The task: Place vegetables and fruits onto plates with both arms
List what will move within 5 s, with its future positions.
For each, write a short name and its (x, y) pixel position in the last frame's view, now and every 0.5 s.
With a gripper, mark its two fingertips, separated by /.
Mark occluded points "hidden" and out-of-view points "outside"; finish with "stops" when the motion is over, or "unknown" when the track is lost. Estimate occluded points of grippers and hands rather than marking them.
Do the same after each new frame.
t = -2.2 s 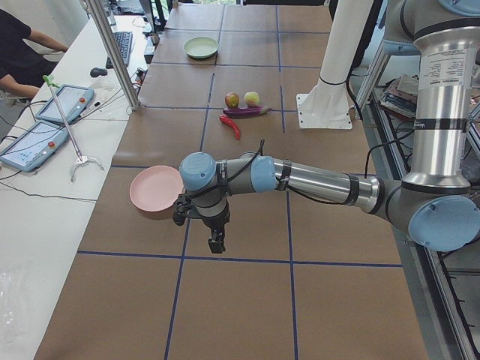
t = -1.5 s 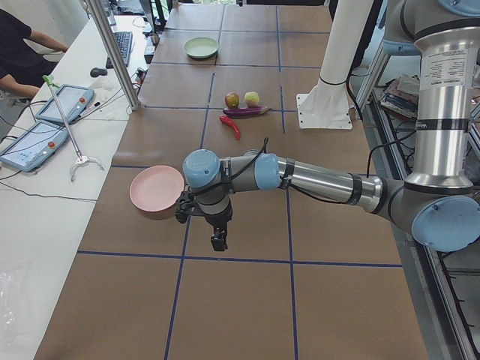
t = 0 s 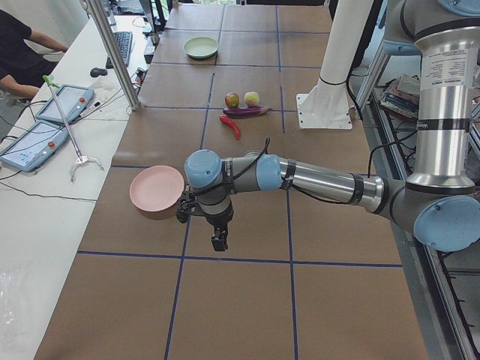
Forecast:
red-yellow pomegranate: (232, 100) (232, 100) (232, 100) (232, 100) (232, 100) (232, 100) (232, 100) (232, 100) (232, 100) (221, 86) (204, 63)
robot's left gripper: (225, 248)/(229, 222) (222, 242)/(227, 216) (221, 232)/(227, 207) (218, 230)/(225, 205) (217, 230)/(225, 205) (217, 229)/(225, 205) (217, 229)/(225, 205) (217, 229)/(225, 204) (217, 227)/(225, 203) (217, 225)/(225, 201) (212, 207)/(220, 185)
robot's right gripper: (245, 9)/(246, 4) (246, 11)/(246, 6) (239, 23)/(239, 18) (233, 44)/(233, 40) (226, 69)/(228, 63) (226, 83)/(228, 77) (228, 91)/(230, 84) (226, 100)/(228, 92) (228, 105)/(230, 97) (223, 98)/(225, 92) (201, 66)/(204, 61)

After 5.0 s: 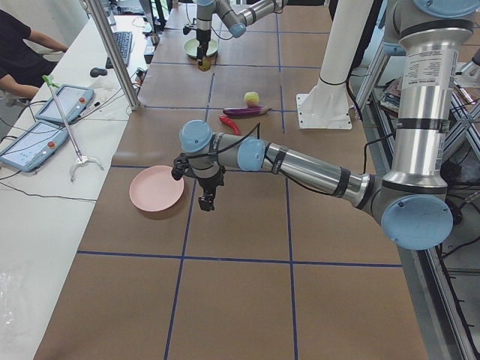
red-yellow pomegranate: (204, 64) (200, 51) (197, 38) (196, 38) (195, 40) (195, 40) (201, 39) stops
purple eggplant: (246, 112) (246, 112) (246, 112) (246, 112) (246, 113) (245, 113) (228, 104) (199, 121) (163, 155) (151, 176) (148, 186)
robot's left gripper: (212, 210)/(221, 187) (211, 168)/(216, 149) (232, 129)/(234, 115) (237, 123)/(239, 110) (236, 118)/(238, 106) (240, 119)/(241, 111) (222, 107)/(222, 101) (187, 120)/(188, 113) (154, 157)/(156, 152) (140, 185)/(143, 180) (136, 189)/(143, 177)
robot's right gripper: (202, 69)/(205, 64) (195, 47)/(198, 41) (196, 43)/(199, 37) (196, 42)/(198, 36) (195, 42)/(197, 35) (200, 48)/(204, 43) (219, 66)/(223, 62) (235, 84)/(241, 79) (245, 95)/(250, 88) (246, 102)/(252, 94) (246, 104)/(252, 96)

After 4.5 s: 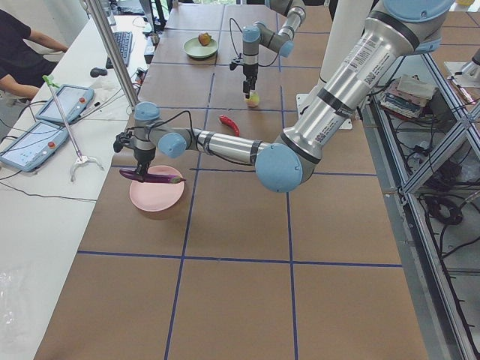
yellow-green peach: (252, 99) (252, 100) (248, 96) (233, 80) (213, 60) (199, 46) (194, 44) (194, 46) stops
purple eggplant: (151, 177) (148, 187) (147, 191) stops
red chili pepper: (231, 125) (231, 125) (231, 125) (231, 125) (231, 125) (231, 125) (231, 125) (229, 124) (228, 123) (207, 138) (183, 157)
robot's left gripper: (139, 186)/(142, 180) (136, 189)/(143, 176) (143, 177)/(150, 161) (179, 144)/(182, 128) (205, 123)/(208, 107) (213, 119)/(220, 105) (221, 123)/(230, 111) (224, 126)/(233, 116) (222, 123)/(226, 120) (198, 127)/(200, 123) (165, 159)/(166, 155)
robot's right gripper: (246, 102)/(252, 94) (246, 105)/(252, 96) (247, 106)/(251, 99) (230, 86)/(235, 80) (207, 61)/(211, 55) (197, 50)/(201, 44) (195, 47)/(199, 40) (193, 43)/(197, 35) (204, 36)/(209, 30) (229, 32)/(234, 27) (239, 30)/(243, 25)

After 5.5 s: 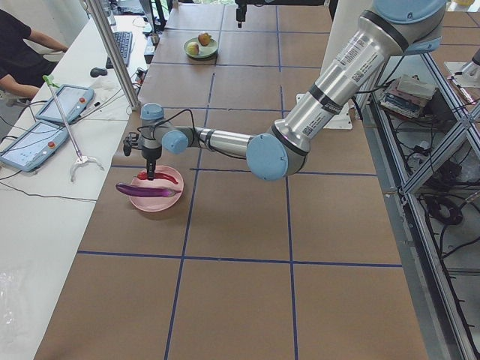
robot's left gripper: (151, 182)/(151, 176) (152, 179)/(154, 163) (176, 175)/(178, 156) (187, 201)/(193, 179) (187, 231)/(197, 207) (206, 235)/(213, 210) (215, 239)/(222, 213) (223, 245)/(228, 219) (230, 250)/(234, 223) (228, 250)/(232, 223) (225, 245)/(230, 219)
robot's right gripper: (241, 32)/(244, 26) (241, 32)/(244, 26) (240, 22)/(243, 16) (245, 11)/(246, 6) (248, 9)/(249, 4) stops

